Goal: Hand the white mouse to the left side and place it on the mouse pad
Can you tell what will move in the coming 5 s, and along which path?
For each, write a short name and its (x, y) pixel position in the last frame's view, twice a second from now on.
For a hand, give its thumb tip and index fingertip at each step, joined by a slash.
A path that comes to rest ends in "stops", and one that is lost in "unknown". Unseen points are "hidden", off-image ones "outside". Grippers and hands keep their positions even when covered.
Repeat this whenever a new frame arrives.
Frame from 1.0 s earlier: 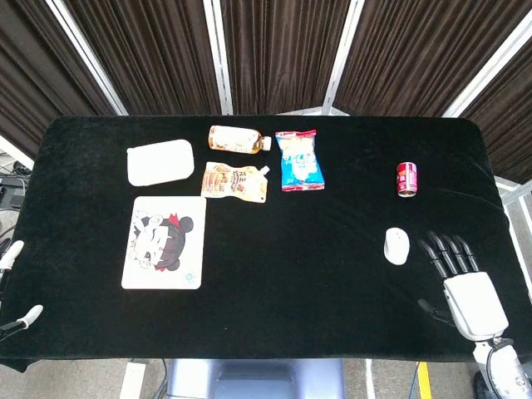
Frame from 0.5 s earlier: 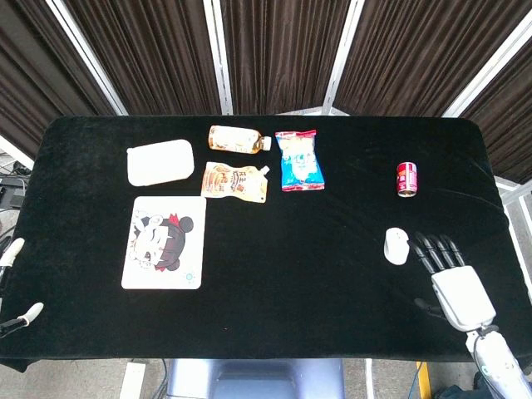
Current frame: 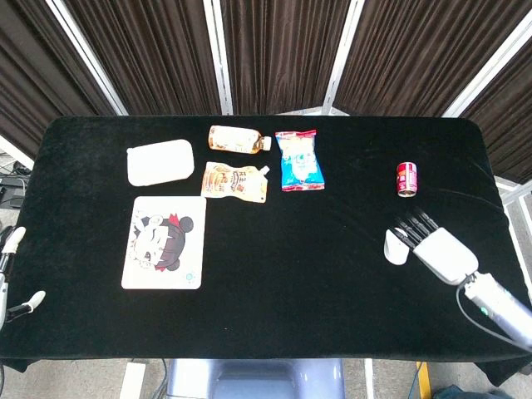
white computer mouse: (396, 246) (396, 246) (396, 246) (391, 246) (356, 244) (289, 250) (261, 264) stops
left robot hand: (43, 293)/(23, 229) (35, 283)/(12, 221) (34, 283)/(10, 220) (35, 283)/(12, 220) (36, 284)/(13, 221) (30, 284)/(6, 221) (23, 284)/(0, 223) (38, 283)/(20, 221) (107, 276)/(121, 218) (194, 274)/(219, 239) (251, 274)/(272, 260)
right robot hand: (404, 254)/(389, 229) (387, 252)/(367, 232) (385, 253)/(368, 237) (381, 254)/(370, 243) (349, 254)/(336, 249) (283, 264)/(269, 264) (258, 277)/(241, 275) (288, 272)/(263, 254) (387, 264)/(363, 217) (410, 280)/(408, 224) (419, 277)/(422, 221)

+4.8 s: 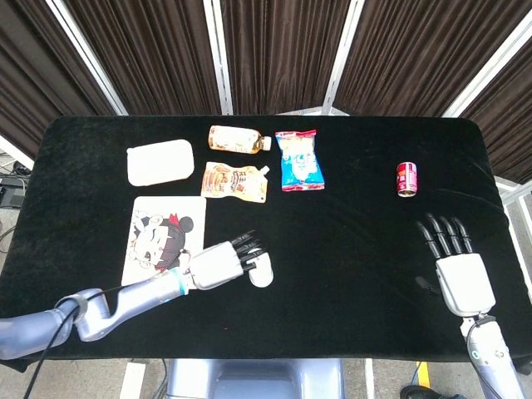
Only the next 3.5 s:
white computer mouse: (259, 268) (259, 268) (258, 268) (213, 260) (168, 253) (146, 248) (156, 249) (158, 252)
left robot hand: (242, 271)/(265, 257) (264, 278)/(283, 265) (264, 283)/(280, 281) (219, 276)/(236, 278) (172, 270)/(190, 273) (148, 267)/(166, 267) (157, 260)/(178, 252) (159, 247)/(185, 226)
right robot hand: (416, 278)/(418, 223) (423, 276)/(428, 219) (429, 273)/(437, 215) (428, 275)/(434, 218) (426, 277)/(431, 220) stops

